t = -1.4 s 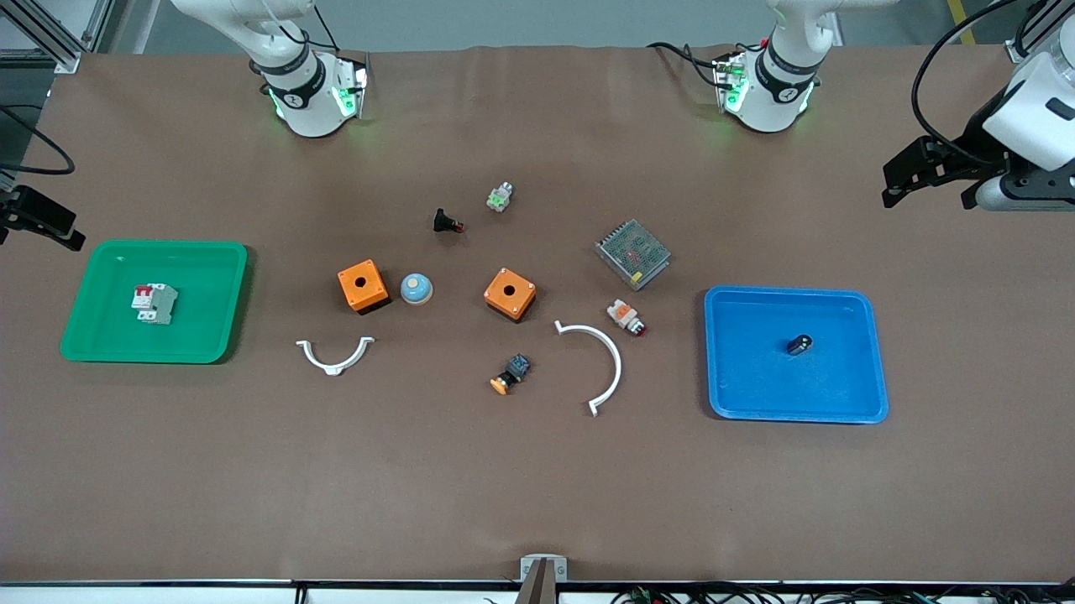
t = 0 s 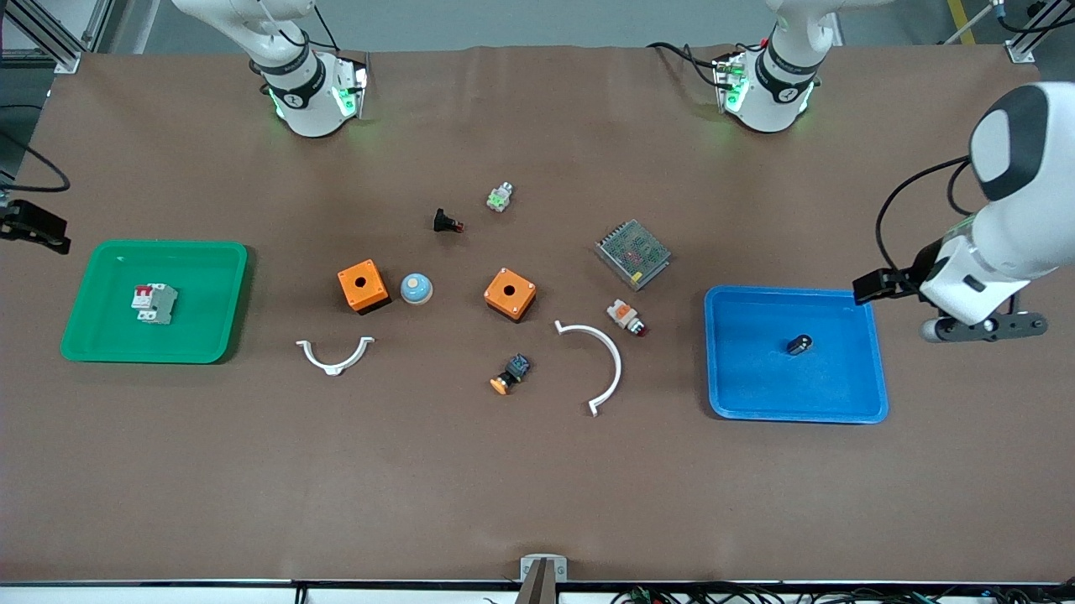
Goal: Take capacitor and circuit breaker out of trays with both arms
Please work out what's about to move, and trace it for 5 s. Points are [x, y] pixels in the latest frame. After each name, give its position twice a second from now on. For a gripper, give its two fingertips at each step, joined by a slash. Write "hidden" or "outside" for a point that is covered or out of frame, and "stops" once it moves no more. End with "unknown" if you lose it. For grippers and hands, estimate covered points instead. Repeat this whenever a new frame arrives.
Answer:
white and red circuit breaker: [154, 304] [154, 304] [154, 304] [154, 304] [154, 304] [156, 304] [199, 298] [250, 292] [335, 293] [429, 302] [442, 309]
robot's left gripper: [858, 301]/[917, 297] [828, 318]/[881, 315] [799, 342]/[848, 341] [786, 350]/[821, 349] [786, 350]/[813, 349] [792, 353]/[808, 352] [766, 351]/[784, 352] [656, 309]/[673, 308] [585, 278]/[601, 276] [563, 273]/[578, 269] [557, 293]/[593, 282]
robot's right gripper: outside/[63, 248] outside/[30, 280] [41, 295]/[93, 292] [104, 295]/[148, 293] [126, 296]/[164, 294] [141, 298]/[158, 297] [126, 294]/[145, 291] [186, 277]/[208, 275] [327, 285]/[348, 286] [425, 291]/[443, 296] [434, 299]/[451, 303]

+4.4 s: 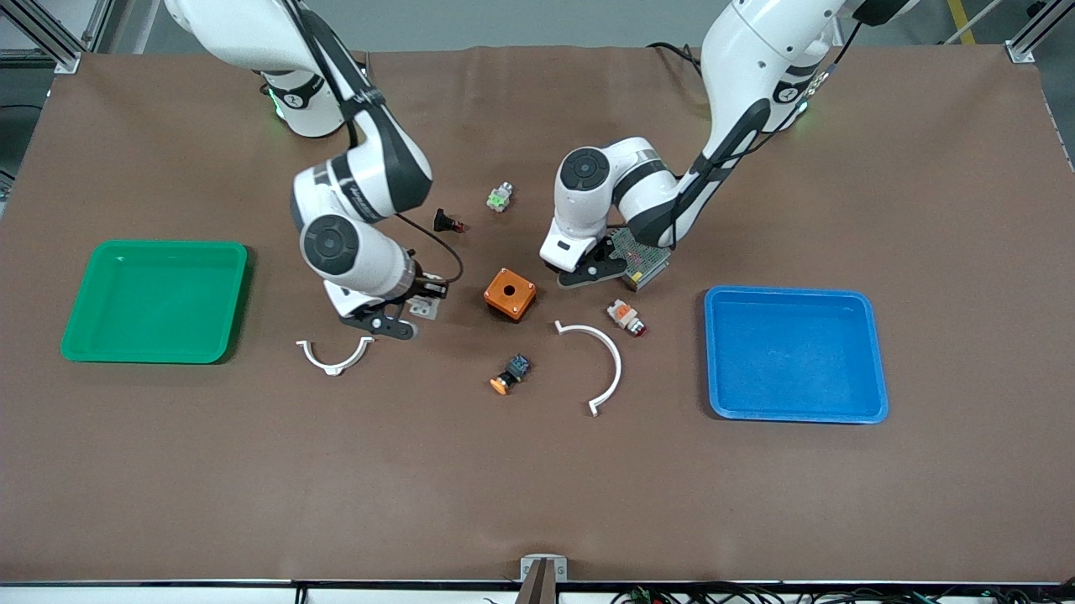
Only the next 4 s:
robot's left gripper: [567, 273]/[582, 270] [556, 286]/[586, 277] [621, 329]/[670, 313] [742, 340]/[802, 328] [813, 309]/[882, 304] [893, 249]/[969, 250] [903, 225]/[978, 226] [905, 216]/[980, 217] [905, 206]/[980, 207]
robot's right gripper: [417, 289]/[436, 293] [434, 299]/[451, 303] [432, 298]/[453, 303] [355, 253]/[404, 261] [199, 240]/[250, 244] [94, 223]/[151, 223] [40, 211]/[106, 212] [19, 213]/[87, 214] [10, 222]/[80, 223]

